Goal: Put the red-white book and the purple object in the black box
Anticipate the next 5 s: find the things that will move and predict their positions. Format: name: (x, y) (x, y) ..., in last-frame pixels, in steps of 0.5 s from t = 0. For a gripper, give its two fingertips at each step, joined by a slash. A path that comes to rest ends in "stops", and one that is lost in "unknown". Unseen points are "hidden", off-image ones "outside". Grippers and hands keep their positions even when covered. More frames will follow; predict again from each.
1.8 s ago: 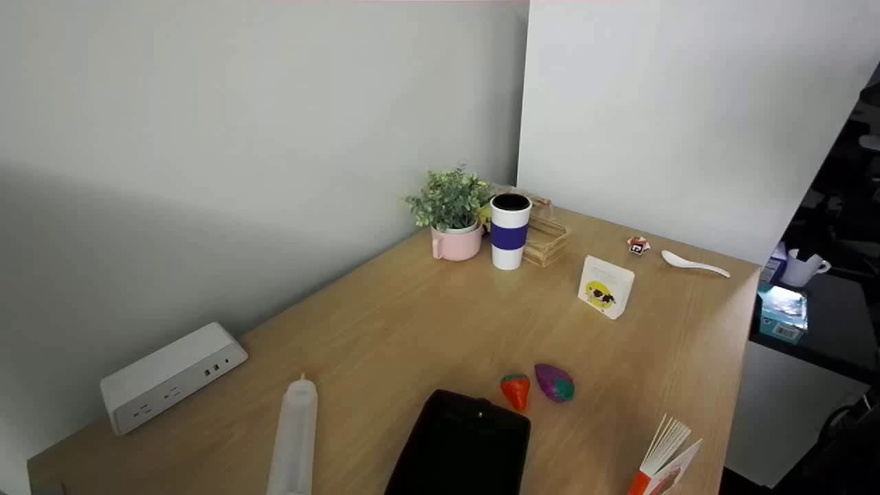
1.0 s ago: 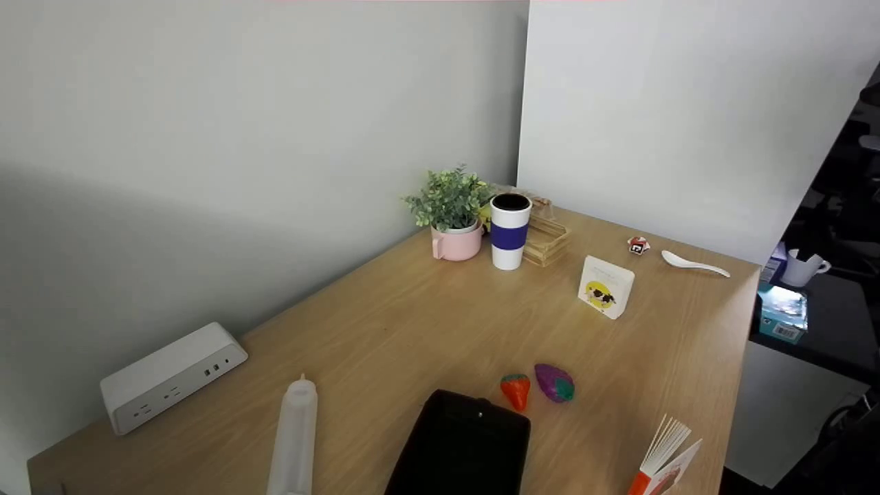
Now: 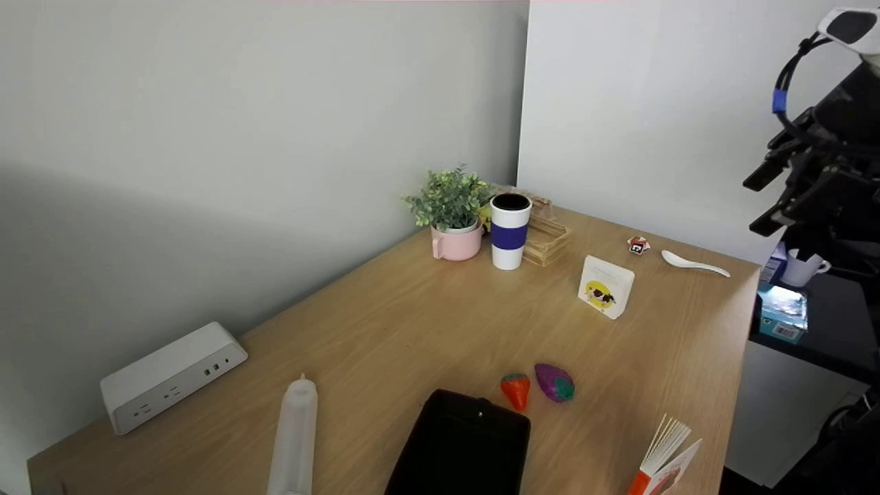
gripper: (748, 187)/(757, 229) (731, 207)/(750, 252) (707, 223)/(742, 267) (664, 279)/(725, 327) (623, 345)/(696, 393) (599, 373)/(676, 409) (591, 373)/(659, 415) (591, 360)/(655, 405) (609, 406)/(681, 457) (639, 455)/outside (662, 479)/outside

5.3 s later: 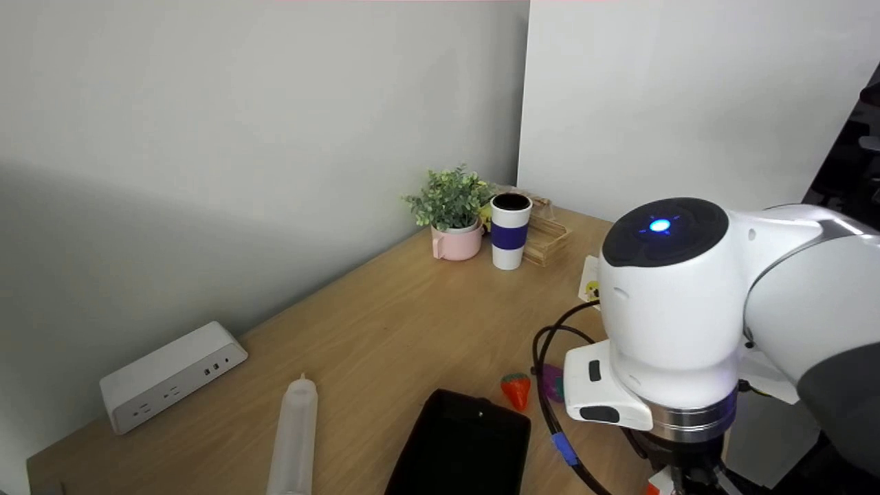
red-white abc book: (677, 477) (616, 467) (554, 454) (504, 439) (498, 453) (500, 461) (520, 469) (530, 477) (522, 468) (506, 455) (490, 442)
gripper: (669, 487)/outside (644, 468)/(655, 481) (563, 449)/(568, 464) (511, 430)/(512, 443) (508, 457)/(507, 470) (512, 462)/(510, 476) (530, 474)/(527, 487) (535, 494)/outside (520, 460)/(518, 474) (499, 399)/(497, 410) (480, 416)/(480, 426)

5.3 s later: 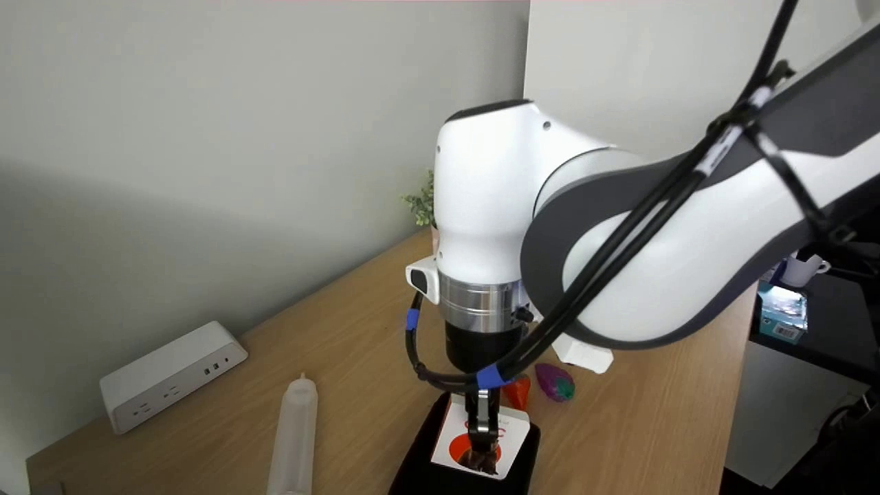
red-white abc book: (481, 435) (475, 449) (470, 448) (469, 451) (465, 448) (469, 440) (479, 434) (489, 428) stops
gripper: (480, 435)/(480, 445) (479, 448)/(479, 460) (477, 430)/(480, 479) (476, 443)/(479, 479) (474, 452)/(475, 463) (467, 426)/(466, 436) (500, 417)/(498, 428) (522, 414)/(510, 456) (536, 390)/(516, 460) (576, 356)/(558, 426) (614, 357)/(616, 424)

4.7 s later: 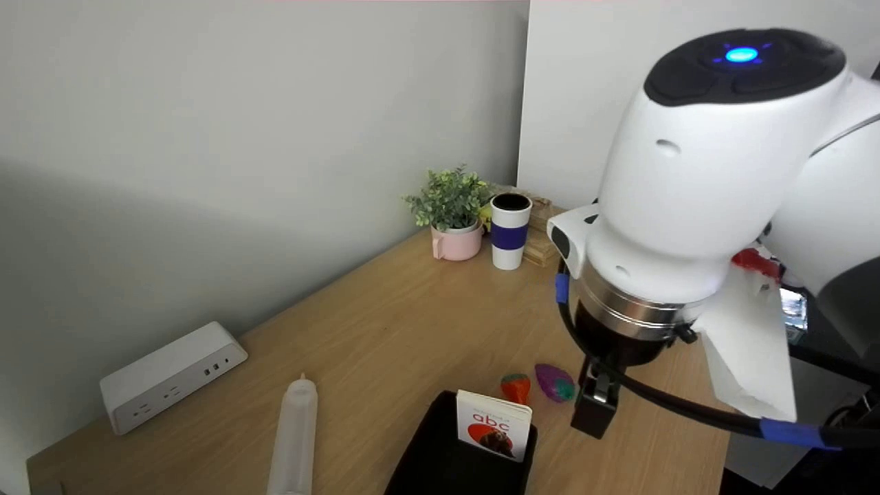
gripper: (596, 350)/(581, 418) (618, 363)/(625, 430) (606, 354)/(610, 419) (583, 340)/(582, 395) (560, 365)/(579, 421) (576, 360)/(610, 412) (574, 347)/(610, 396) (567, 339)/(601, 387) (549, 351)/(588, 393) (543, 358)/(584, 397) (543, 367)/(584, 405)

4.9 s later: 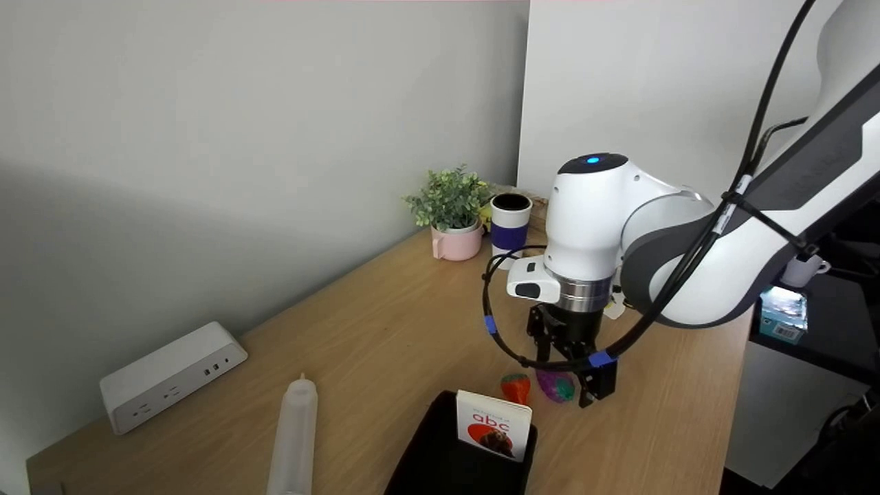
purple toy grapes: (554, 382) (550, 381) (546, 380) (541, 372) (530, 333) (519, 296) (507, 329) (517, 447) (515, 412) (502, 402) (476, 425)
gripper: (543, 364)/(584, 402) (541, 371)/(579, 406) (539, 371)/(569, 399) (533, 365)/(558, 391) (523, 329)/(542, 361) (516, 272)/(532, 313) (494, 295)/(521, 348) (497, 417)/(542, 475) (504, 384)/(544, 426) (487, 379)/(525, 416) (464, 403)/(500, 439)

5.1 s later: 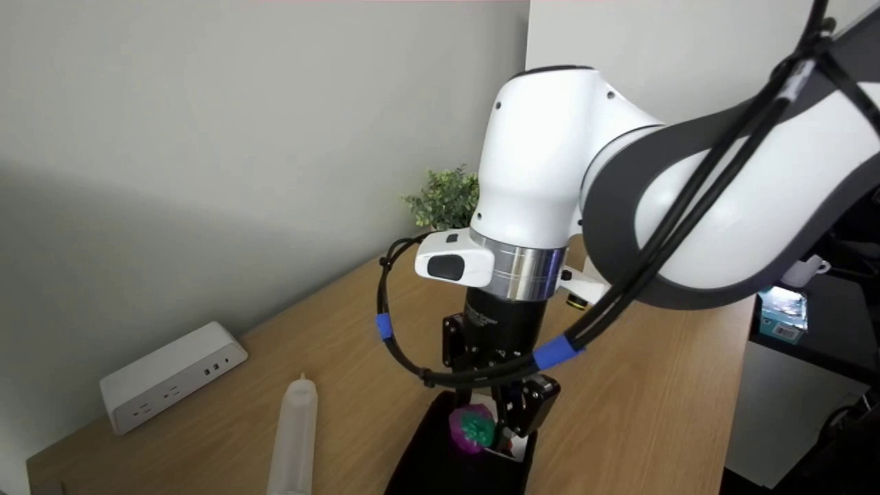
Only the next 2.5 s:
purple toy grapes: (473, 428) (458, 451) (450, 481) stops
gripper: (462, 406)/(498, 441) (448, 425)/(485, 461) (433, 411)/(483, 460) (426, 377)/(470, 428) (440, 313)/(459, 372) (501, 279)/(500, 330)

